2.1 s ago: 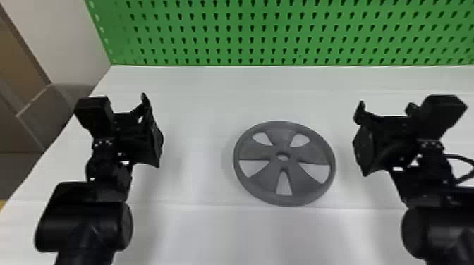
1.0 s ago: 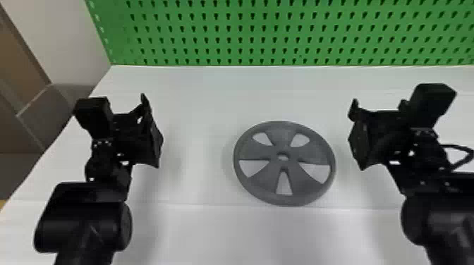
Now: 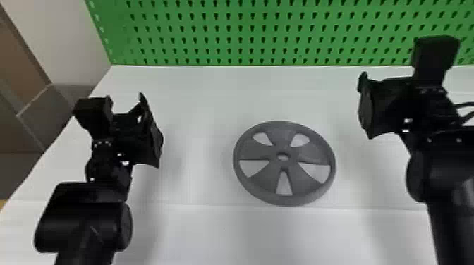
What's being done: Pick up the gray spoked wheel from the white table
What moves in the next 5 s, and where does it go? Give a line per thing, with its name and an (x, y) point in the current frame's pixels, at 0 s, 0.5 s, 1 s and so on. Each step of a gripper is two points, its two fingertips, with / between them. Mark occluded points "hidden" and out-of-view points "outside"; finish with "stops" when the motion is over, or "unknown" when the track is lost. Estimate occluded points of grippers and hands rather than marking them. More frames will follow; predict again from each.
robot's left gripper: (114, 97)/(144, 95) (113, 97)/(143, 95) (114, 96)/(143, 94) (118, 94)/(148, 94) (125, 91)/(155, 92) (131, 87)/(161, 89) (132, 86)/(162, 88) (133, 85)/(162, 87) (134, 84)/(164, 87) stops
robot's right gripper: (367, 76)/(418, 72) (372, 67)/(422, 65) (360, 70)/(405, 67) (363, 85)/(405, 82) (364, 111)/(403, 111) (358, 125)/(396, 124) (354, 139)/(392, 137) (352, 144)/(389, 143) (346, 151)/(383, 149) (327, 153)/(363, 150) (321, 159)/(356, 156)

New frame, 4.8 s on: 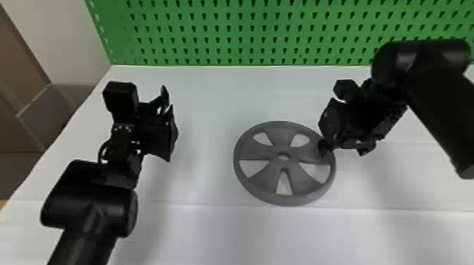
robot's left gripper: (136, 85)/(165, 88) (137, 84)/(166, 87) (137, 84)/(166, 88) (137, 85)/(166, 88) (138, 85)/(167, 89) (142, 84)/(171, 89) (146, 84)/(174, 90) (148, 83)/(176, 89) stops
robot's right gripper: (323, 158)/(358, 155) (318, 160)/(352, 155) (319, 161)/(353, 156) (318, 161)/(352, 156) (317, 160)/(351, 160) (318, 160)/(353, 165) (314, 163)/(348, 171) (316, 165)/(351, 172) (320, 172)/(347, 178) (325, 170)/(348, 174) (326, 172)/(345, 175)

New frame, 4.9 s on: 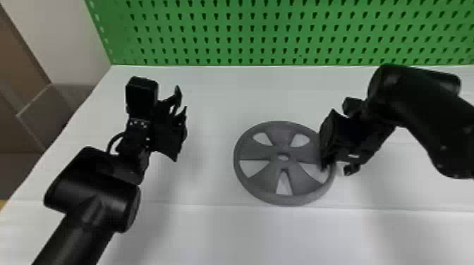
gray spoked wheel: (284, 163) (284, 163) (290, 165) (292, 166) (293, 167) (289, 158) (286, 128) (282, 93) (284, 68) (290, 59) (295, 53)
robot's left gripper: (150, 81)/(178, 88) (150, 81)/(178, 88) (151, 81)/(179, 88) (151, 81)/(179, 88) (151, 81)/(180, 88) (150, 84)/(178, 91) (144, 84)/(173, 90) (135, 85)/(164, 90) (128, 83)/(159, 88) (126, 80)/(157, 84) (126, 81)/(157, 83)
robot's right gripper: (325, 172)/(345, 175) (330, 170)/(347, 172) (337, 171)/(342, 171) (338, 170)/(342, 170) (339, 169)/(344, 169) (334, 164)/(339, 164) (329, 132)/(333, 133) (327, 97)/(331, 97) (330, 77)/(334, 78) (338, 67)/(343, 67) (348, 56)/(353, 56)

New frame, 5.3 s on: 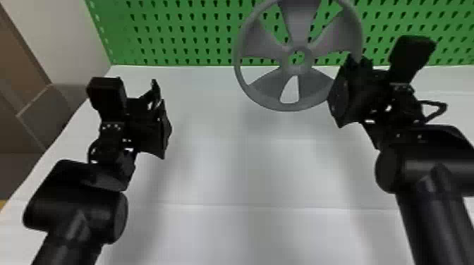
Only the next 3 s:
gray spoked wheel: (298, 50) (299, 59) (297, 67) (298, 68) (298, 68) stops
robot's right gripper: (351, 57)/(356, 57) (354, 65)/(360, 66) (352, 73)/(357, 73) stops

